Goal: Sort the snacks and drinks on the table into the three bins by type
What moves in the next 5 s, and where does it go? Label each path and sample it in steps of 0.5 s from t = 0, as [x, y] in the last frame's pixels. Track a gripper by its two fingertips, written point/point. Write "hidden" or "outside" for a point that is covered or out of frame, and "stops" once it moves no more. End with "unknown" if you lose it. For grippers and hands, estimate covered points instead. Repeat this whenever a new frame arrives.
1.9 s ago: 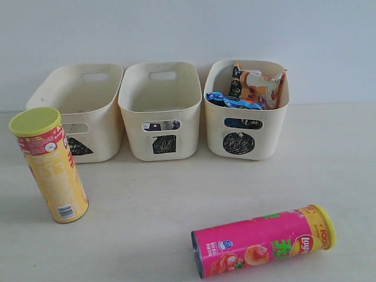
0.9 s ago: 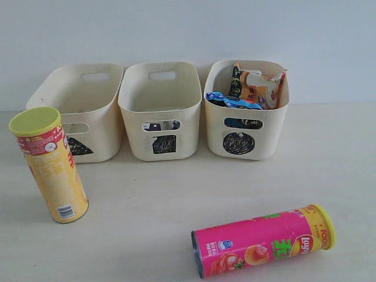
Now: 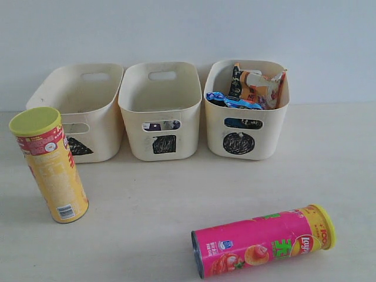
yellow chip can: [51, 165] [51, 165] [51, 165] [51, 165] [51, 165] [51, 165] [47, 151] [43, 134] [42, 88] [39, 31] [40, 30]
robot's left gripper: outside outside outside/[29, 170] [6, 158]/[57, 171] [26, 153]/[72, 163] [41, 157]/[84, 166] [60, 158]/[87, 167] [49, 140]/[76, 143] [39, 80]/[67, 79] [43, 18]/[71, 14] [34, 13]/[65, 18]

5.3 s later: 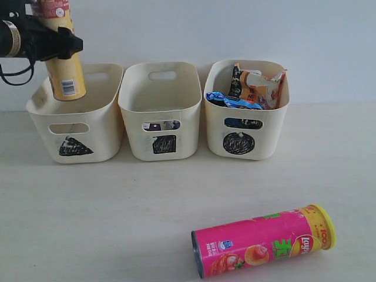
yellow chip can: [60, 45] [78, 84] [73, 102] [62, 103] stops
robot's left gripper: [56, 42]/[83, 43] [76, 82]/[100, 82] [69, 77]/[106, 78] [57, 24]/[97, 27] outside/[70, 1] outside [22, 20]/[24, 22] [132, 52]/[133, 54] [230, 132]/[229, 165] [262, 189]/[274, 257] [266, 198]/[289, 258]

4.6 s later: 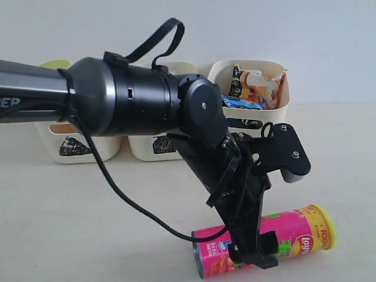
yellow chip can: [64, 104] [64, 104] [64, 104] [64, 104] [64, 104] [64, 104] [64, 104] [64, 104] [60, 106] [54, 109] [54, 109]
pink chip can: [263, 241] [263, 241] [261, 236] [276, 163] [191, 97] [107, 31] [94, 31] [99, 42] [91, 76] [80, 119] [80, 119]
robot's left gripper: [261, 196]/[275, 262] [268, 200]/[293, 258] [265, 227]/[278, 263] [277, 153]/[295, 190] [176, 52]/[199, 80] outside/[128, 17] [81, 15]/[114, 26] [88, 34]/[119, 43] [84, 34]/[125, 45] [99, 23]/[111, 27] [110, 73]/[112, 74]

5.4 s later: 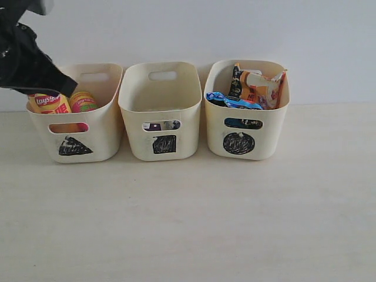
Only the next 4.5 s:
robot's left gripper: [57, 89]/[59, 90] [13, 128]/[16, 129] outside outside outside outside outside outside stops

